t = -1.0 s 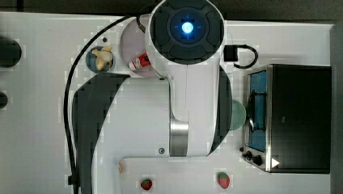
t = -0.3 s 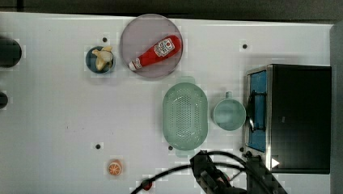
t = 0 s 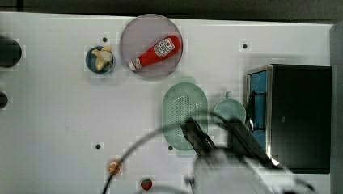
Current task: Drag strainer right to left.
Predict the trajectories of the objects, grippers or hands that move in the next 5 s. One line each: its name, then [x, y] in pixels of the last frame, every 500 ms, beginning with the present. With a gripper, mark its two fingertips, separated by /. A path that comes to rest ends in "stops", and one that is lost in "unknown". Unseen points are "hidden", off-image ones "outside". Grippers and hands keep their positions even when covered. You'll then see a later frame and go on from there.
green oval strainer: [185, 116] [185, 116] [185, 116] [185, 116] [185, 116] [178, 116] [161, 118] [146, 119] [134, 120] [115, 121] [92, 121]
gripper: [218, 159]/[193, 127] [193, 149]/[183, 126] [184, 126]/[179, 103] [177, 129]/[174, 108] [176, 126]/[174, 105] [165, 124]/[163, 102] [143, 127]/[142, 106] [123, 132]/[120, 110] [117, 134]/[115, 112] [99, 123]/[100, 101] [72, 128]/[72, 106]

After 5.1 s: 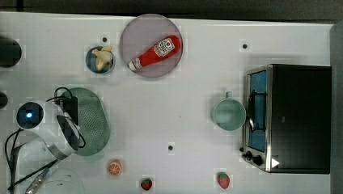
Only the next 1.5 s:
green oval strainer: [86, 122] [79, 124] [76, 125] [76, 125]
gripper: [70, 130]/[69, 108] [56, 131]/[57, 109] [71, 142]/[73, 119] [77, 136]/[70, 105]

